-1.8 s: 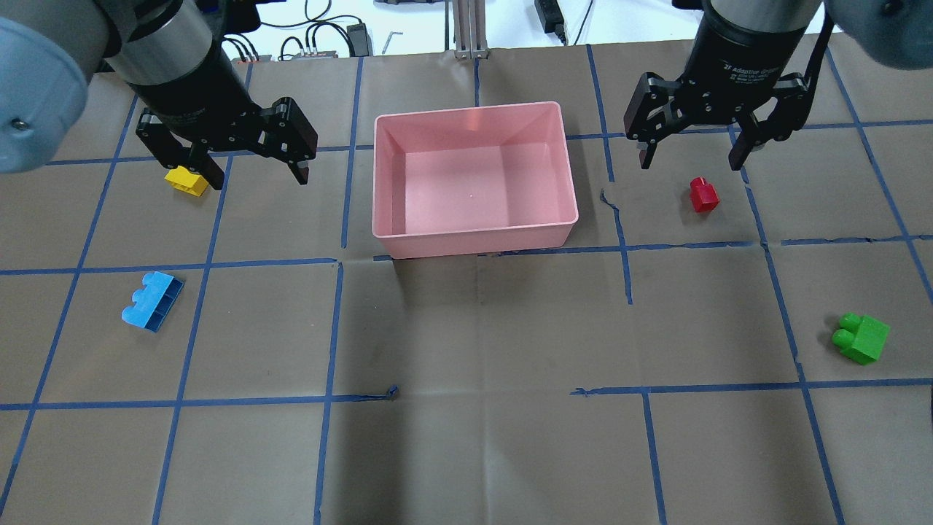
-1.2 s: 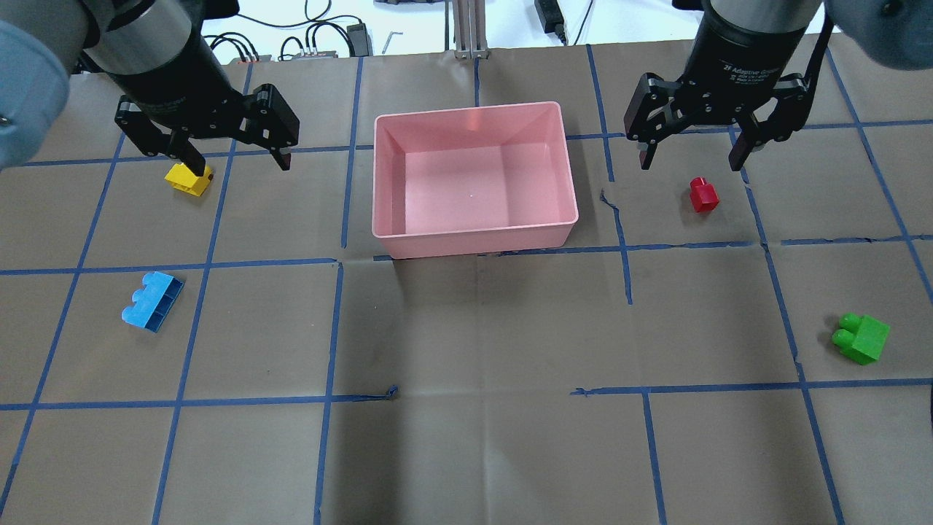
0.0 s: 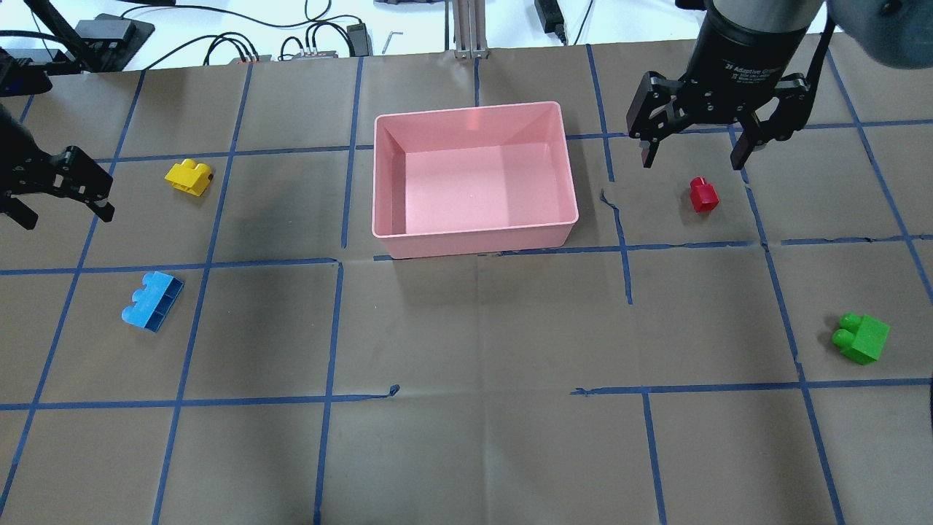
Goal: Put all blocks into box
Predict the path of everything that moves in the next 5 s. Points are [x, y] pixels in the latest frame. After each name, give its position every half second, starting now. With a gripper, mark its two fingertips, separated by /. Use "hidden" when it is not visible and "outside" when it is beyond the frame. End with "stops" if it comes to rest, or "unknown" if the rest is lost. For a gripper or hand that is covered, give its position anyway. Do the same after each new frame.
blue block: [152, 300] [152, 300] [152, 300] [152, 300] [152, 300] [152, 300] [152, 300] [138, 271] [154, 216] [231, 191] [330, 185]
green block: [860, 338] [860, 338] [860, 338] [860, 338] [860, 338] [860, 338] [860, 338] [860, 338] [860, 338] [870, 329] [884, 316]
robot's left gripper: [48, 226]/[114, 223] [78, 255]/[130, 263] [116, 279]/[160, 292] [129, 278]/[168, 293] [137, 284]/[175, 299] [139, 290]/[178, 305] [141, 290]/[176, 303] [132, 268]/[159, 278] [148, 196]/[179, 202] [262, 149]/[295, 158] [379, 138]/[410, 147]
robot's right gripper: [650, 162]/[731, 164] [718, 139]/[798, 140] [867, 156]/outside [918, 213]/outside [880, 257]/outside [842, 291]/[906, 314] [836, 311]/[897, 335] [833, 328]/[894, 353] [832, 327]/[892, 351] [838, 331]/[881, 349] [843, 327]/[884, 344]

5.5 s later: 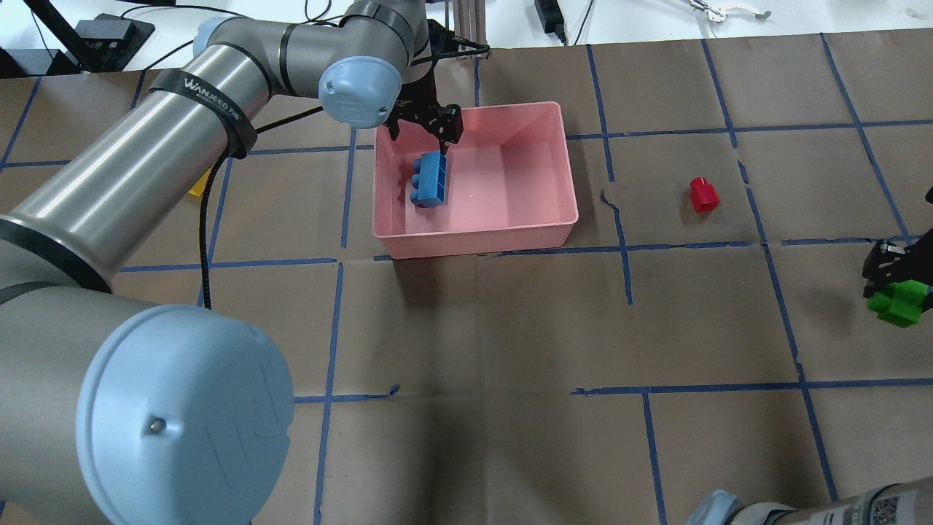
green block: [898, 302] [832, 241] [767, 181] [711, 141] [548, 175] [534, 181] [520, 190] [510, 197] stops
yellow block: [188, 178] [188, 178] [188, 178] [188, 178] [188, 178] [188, 178] [188, 178] [185, 178] [182, 174] [173, 163] [250, 125]
robot's left gripper: [394, 134]/[439, 147] [299, 121]/[347, 133] [198, 135]/[244, 148] [174, 153]/[223, 149] [169, 178]/[215, 158] [166, 183]/[208, 159] [170, 186]/[211, 162] [170, 189]/[206, 168] [173, 184]/[201, 169] [165, 165]/[194, 151] [238, 114]/[273, 108]
robot's right gripper: [871, 290]/[914, 306] [879, 213]/[928, 223] [800, 143]/[851, 144] [629, 158]/[675, 156] [527, 180]/[566, 179] [514, 184]/[549, 184] [507, 173]/[545, 173] [508, 141]/[562, 142] [584, 105]/[641, 107] [675, 114]/[731, 111] [696, 164]/[747, 159]

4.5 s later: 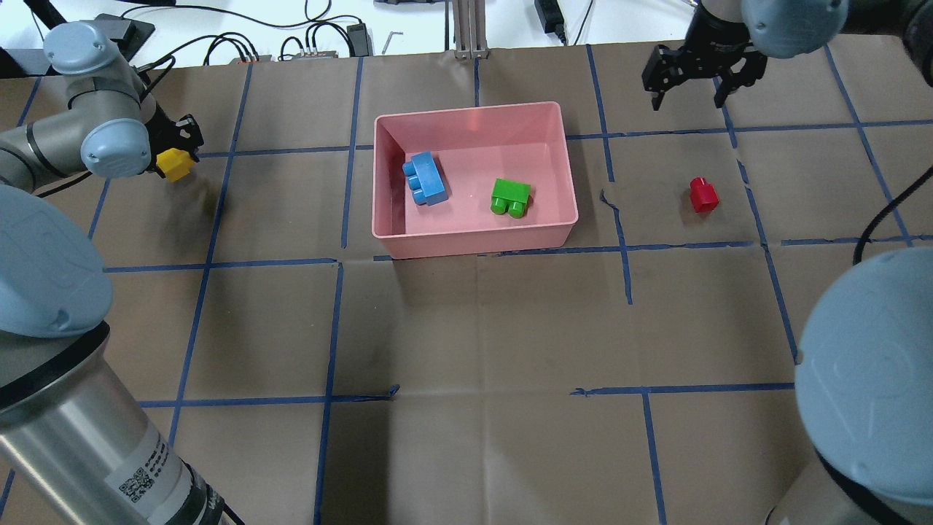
yellow block: [173, 163] [250, 125] [348, 116] [445, 150] [477, 181] stops
red block: [703, 194] [703, 194] [703, 194] [703, 194] [704, 195] [711, 169] [641, 162] [570, 154] [522, 154] [518, 171] [513, 188]
robot's left gripper: [165, 165]/[194, 151] [238, 114]/[273, 108] [385, 122]/[420, 125] [431, 147]/[466, 154] [400, 131]/[455, 141] [312, 122]/[380, 128] [244, 136]/[317, 136] [236, 148]/[310, 148] stops
robot's right gripper: [675, 114]/[731, 111] [696, 164]/[747, 159] [682, 197]/[730, 193] [681, 198]/[726, 194] [693, 198]/[711, 197] [699, 172]/[717, 171] [674, 126]/[695, 125] [551, 140]/[572, 141] [495, 177]/[515, 179] [484, 160]/[527, 164] [534, 123]/[593, 126]

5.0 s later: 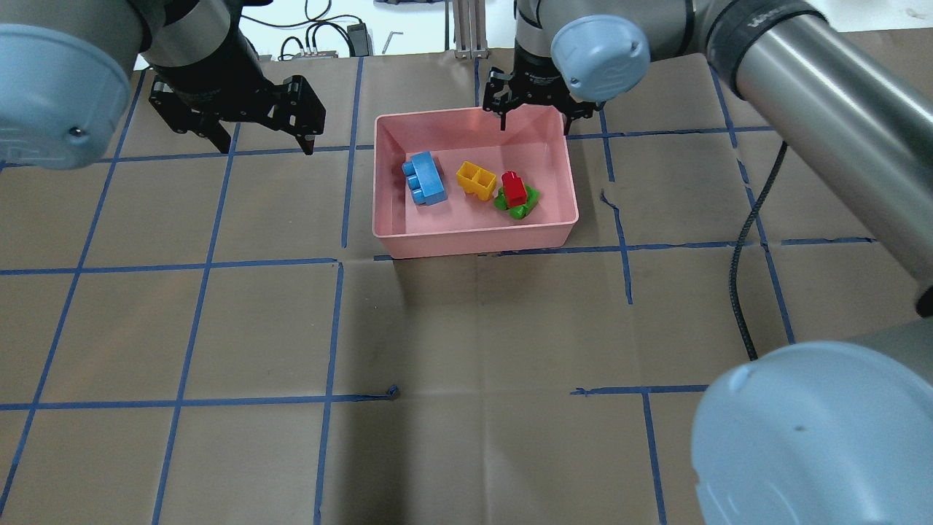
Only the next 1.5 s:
robot's right gripper: [534, 123]/[593, 126] [617, 151]/[686, 149] [640, 181]/[714, 178] [641, 173]/[718, 169]

